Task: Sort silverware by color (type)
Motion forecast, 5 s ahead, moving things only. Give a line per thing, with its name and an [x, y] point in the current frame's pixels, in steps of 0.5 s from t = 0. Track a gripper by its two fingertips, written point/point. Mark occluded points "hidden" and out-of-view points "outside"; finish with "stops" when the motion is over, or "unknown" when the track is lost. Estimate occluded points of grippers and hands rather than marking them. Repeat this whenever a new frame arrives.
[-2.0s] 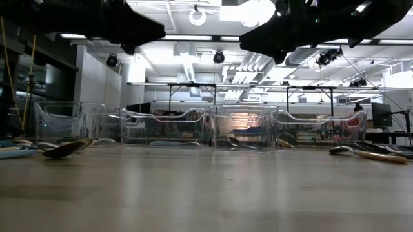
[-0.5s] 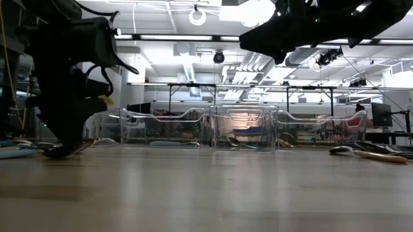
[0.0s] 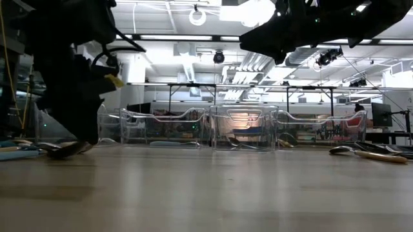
gold spoon: [55, 148] [55, 148] [55, 147] [56, 147] [57, 146] [58, 146] [61, 146] [61, 146] [70, 145] [92, 128] [133, 88]
blue-handled spoon: [40, 149] [42, 147] [49, 140] [47, 145] [46, 149] [50, 149] [52, 149] [52, 149] [52, 149] [54, 149] [58, 150]
robot's left gripper: [89, 141]/[95, 142] [62, 144]/[68, 146] [62, 149]/[68, 152] [61, 150]/[67, 152] [63, 146]/[69, 148] [72, 146]/[78, 147] [74, 138]/[80, 140] [63, 153]/[70, 154] [79, 148]/[79, 148] [110, 124]/[111, 124] [135, 92]/[135, 92]

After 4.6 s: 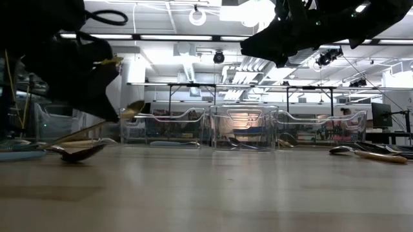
gold spoon: [97, 125] [142, 79] [188, 32] [207, 34] [209, 34] [209, 34] [238, 46] [267, 59] [300, 85] [313, 118] [311, 132]
blue-handled spoon: [55, 150] [59, 150] [63, 150] stops
robot's left gripper: [117, 118]/[117, 118] [141, 88]/[141, 88] [202, 9]/[202, 9] [215, 13]/[215, 13] [215, 10]/[215, 10] [215, 11]/[215, 10] [215, 22]/[216, 14] [194, 22]/[193, 10] [190, 20]/[190, 9] stops
robot's right gripper: [241, 46]/[241, 51] [241, 46]/[241, 51] [240, 40]/[240, 46] [225, 34]/[224, 40] [203, 33]/[203, 39] [203, 36]/[203, 37] [212, 35]/[212, 35] [259, 57]/[259, 57] [303, 90]/[304, 90] [315, 123]/[315, 123] [318, 134]/[318, 134]

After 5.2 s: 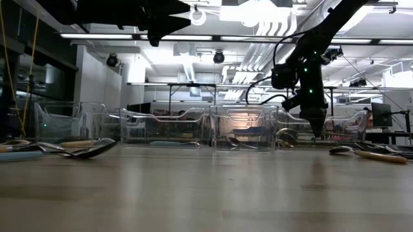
gold spoon: [310, 137] [307, 141] [305, 144] stops
robot's left gripper: [190, 21]/[190, 9] [190, 21]/[190, 9] [190, 23]/[190, 11] [190, 21]/[189, 9] [177, 22]/[175, 11] [150, 21]/[144, 9] [151, 23]/[146, 12] [147, 19]/[137, 1] [58, 77]/[39, 58] [50, 128]/[31, 132] [41, 139]/[31, 142]
robot's right gripper: [318, 136]/[318, 136] [317, 136]/[318, 135] [300, 105]/[303, 104] [261, 38]/[260, 45] [255, 32]/[254, 38] [256, 25]/[254, 33] [256, 23]/[254, 30] [256, 24]/[254, 31] [256, 26]/[254, 33] stops

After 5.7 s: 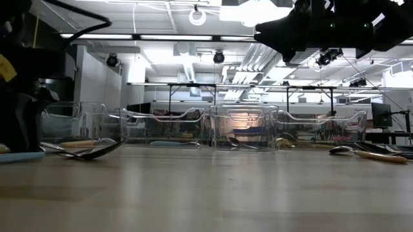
blue-handled spoon: [68, 149] [68, 149] [88, 111] [121, 49] [146, 40] [170, 30] [188, 27] [197, 35] [206, 42] [214, 49] [218, 52]
robot's left gripper: [36, 150]/[26, 153] [36, 160]/[27, 164] [47, 148]/[47, 148] [121, 53]/[121, 53] [166, 45]/[166, 45] [182, 39]/[182, 39] [182, 39]/[182, 39] [210, 58]/[210, 58] [209, 53]/[209, 53] [216, 56]/[216, 56] [217, 59]/[217, 59]
robot's right gripper: [256, 30]/[254, 37] [256, 30]/[254, 37] [256, 32]/[254, 39] [256, 31]/[254, 38] [256, 22]/[254, 29] [248, 32]/[247, 39] [248, 34]/[246, 41] [217, 53]/[219, 58] [209, 38]/[211, 45] [210, 39]/[212, 43] [210, 46]/[212, 49]

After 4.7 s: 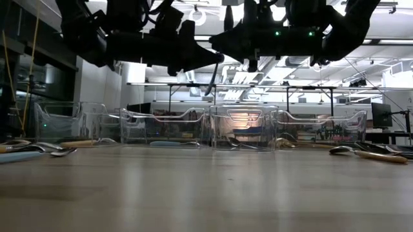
blue-handled spoon: [218, 52] [217, 52] [221, 58] [235, 58] [233, 40] [234, 44] [235, 48] [235, 58] [237, 89] [238, 121] [241, 126]
robot's left gripper: [219, 59]/[219, 59] [217, 59]/[217, 59] [212, 64]/[214, 63] [184, 46]/[186, 42] [160, 25]/[159, 18] stops
robot's right gripper: [210, 41]/[211, 45] [211, 49]/[212, 49] [213, 56]/[213, 56] [230, 60]/[230, 60] [227, 40]/[227, 40] [227, 46]/[227, 46] [227, 48]/[227, 48] [230, 50]/[230, 50] [231, 96]/[231, 96] [235, 123]/[235, 123] [235, 126]/[235, 126]

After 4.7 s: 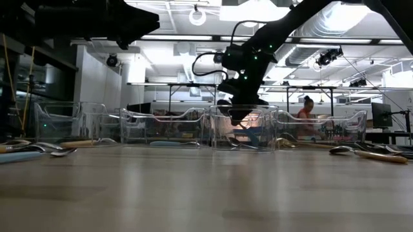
blue-handled spoon: [239, 122] [241, 129] [242, 133] [241, 138] [239, 143] stops
robot's right gripper: [235, 124]/[235, 124] [237, 134]/[237, 134] [239, 135]/[239, 135] [236, 135]/[241, 135] [238, 87]/[243, 88] [236, 54]/[239, 59] [238, 32]/[239, 38] stops

